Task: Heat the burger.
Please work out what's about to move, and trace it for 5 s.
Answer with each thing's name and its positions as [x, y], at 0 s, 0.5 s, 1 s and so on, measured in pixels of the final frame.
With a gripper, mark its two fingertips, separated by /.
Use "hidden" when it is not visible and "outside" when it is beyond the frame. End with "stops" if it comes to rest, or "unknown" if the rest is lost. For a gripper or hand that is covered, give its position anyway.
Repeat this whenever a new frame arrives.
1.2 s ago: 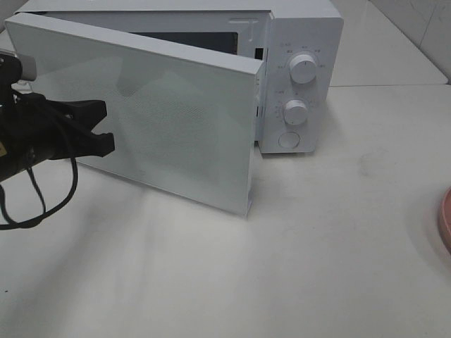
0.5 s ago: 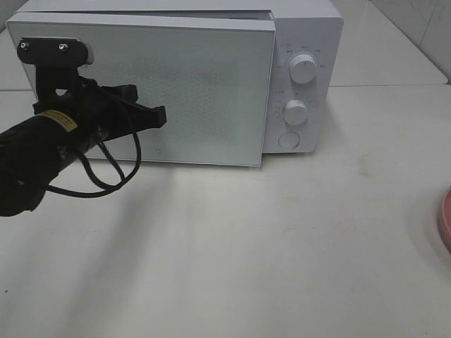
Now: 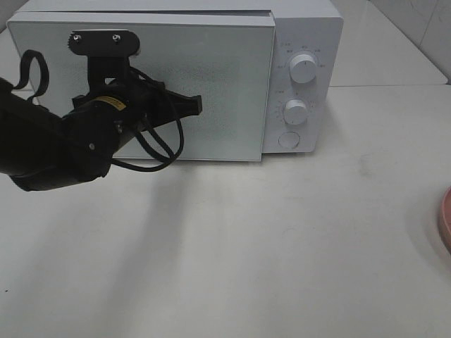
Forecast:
black robot gripper: [200, 104]/[164, 88] [227, 111]/[189, 95] [228, 125]/[193, 109] [236, 192]/[227, 171] [233, 234]/[224, 208] outside outside outside outside outside outside

